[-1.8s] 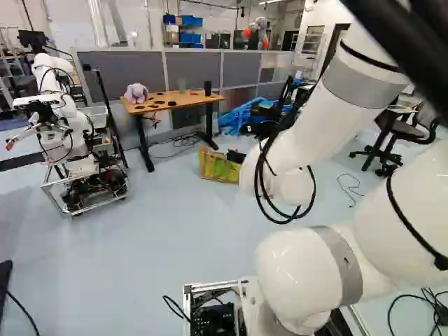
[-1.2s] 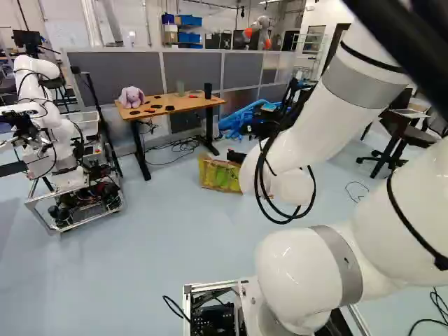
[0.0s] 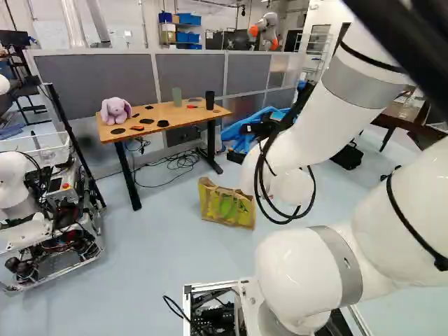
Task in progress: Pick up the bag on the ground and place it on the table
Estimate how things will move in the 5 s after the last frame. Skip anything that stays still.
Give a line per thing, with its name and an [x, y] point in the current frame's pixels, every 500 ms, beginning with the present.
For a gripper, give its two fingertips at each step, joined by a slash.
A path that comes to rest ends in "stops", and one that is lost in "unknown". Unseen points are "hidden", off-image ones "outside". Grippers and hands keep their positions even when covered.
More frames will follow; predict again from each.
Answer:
yellow-green burlap tote bag: [227, 205] [229, 218] [231, 226] [232, 231] [233, 236] stops
robot's right gripper: [232, 151]/[262, 150] [232, 151]/[262, 150] [232, 151]/[262, 150] [231, 150]/[262, 149] [230, 150]/[259, 149] [225, 158]/[253, 156] [222, 167]/[249, 165] [223, 178]/[249, 177] [222, 185]/[248, 186] [221, 187]/[245, 187] [220, 191]/[244, 191]

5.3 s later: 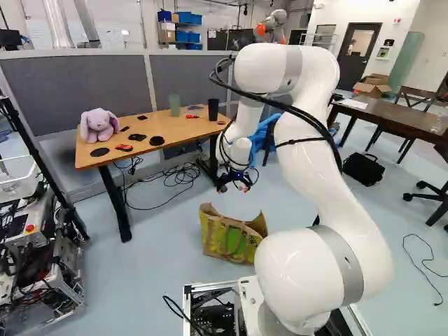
robot's right gripper: [220, 194]/[244, 193] [221, 202]/[242, 195] [222, 208]/[239, 197] [223, 214]/[236, 199] [226, 220]/[233, 202] [226, 224]/[232, 206] [226, 228]/[232, 210] [225, 232]/[231, 214] [225, 235]/[231, 218] [225, 239]/[230, 221] [226, 237]/[229, 228]

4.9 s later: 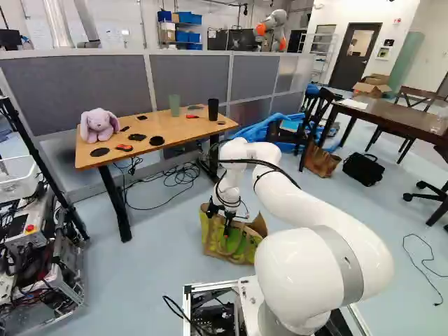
yellow-green burlap tote bag: [233, 236] [233, 236] [234, 235] [234, 232] [234, 228] [235, 223] [236, 219] [237, 215] [237, 211] [238, 207] [240, 204]
robot's right gripper: [225, 238]/[229, 226] [227, 233]/[228, 231] [227, 230]/[228, 228] [228, 226]/[228, 225] [228, 222]/[229, 221] [228, 219]/[229, 217] [229, 215]/[229, 213] [229, 210]/[230, 209] [230, 206]/[230, 205] [230, 202]/[231, 200] [231, 199]/[231, 197]

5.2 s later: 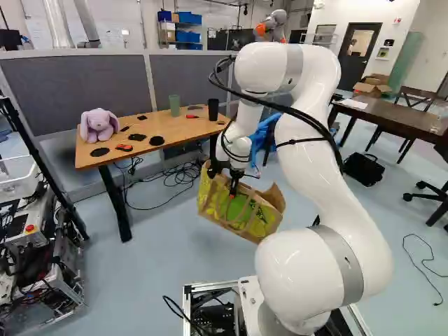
yellow-green burlap tote bag: [240, 203] [241, 199] [243, 196] [245, 193] [248, 189] [252, 186] [256, 183] [259, 178] [261, 170] [262, 163] [263, 155]
robot's right gripper: [231, 198]/[232, 196] [232, 194]/[232, 192] [233, 190]/[233, 188] [234, 187]/[235, 185] [236, 184]/[237, 182] [239, 180]/[239, 178] [242, 176]/[242, 174] [244, 170]/[244, 169] [245, 164]/[245, 162] [246, 156]/[246, 154] [246, 148]/[246, 147]

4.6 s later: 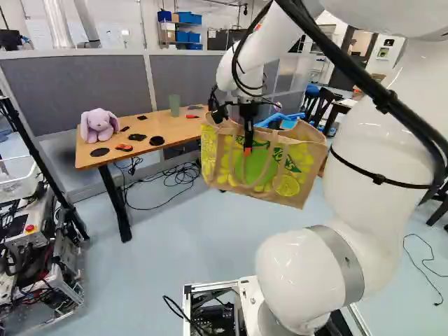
yellow-green burlap tote bag: [262, 161] [263, 153] [265, 146] [266, 136] [267, 127] [269, 118] [270, 112] stops
robot's right gripper: [246, 155]/[246, 153] [247, 147]/[246, 145] [247, 139]/[247, 137] [247, 130]/[247, 129] [248, 121]/[248, 120] [248, 112]/[248, 110] [248, 107]/[248, 106] stops

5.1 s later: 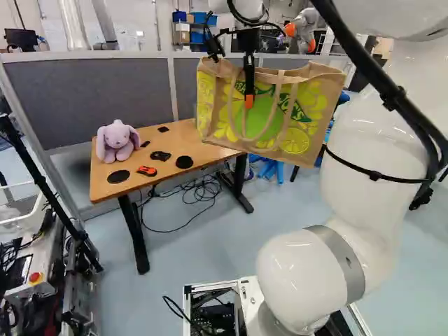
yellow-green burlap tote bag: [269, 111] [269, 112] [269, 112] [268, 112] [267, 111] [262, 116] [254, 124] [248, 130] [241, 135] [237, 139] [236, 139]
robot's right gripper: [248, 107]/[248, 106] [248, 107]/[248, 106] [248, 107]/[248, 106] [247, 107]/[246, 106] [246, 107]/[246, 106] [243, 111]/[243, 110] [238, 119]/[238, 118] [233, 125]/[233, 124] [229, 130]/[229, 129] [226, 136]/[226, 134] [226, 137]/[226, 136]

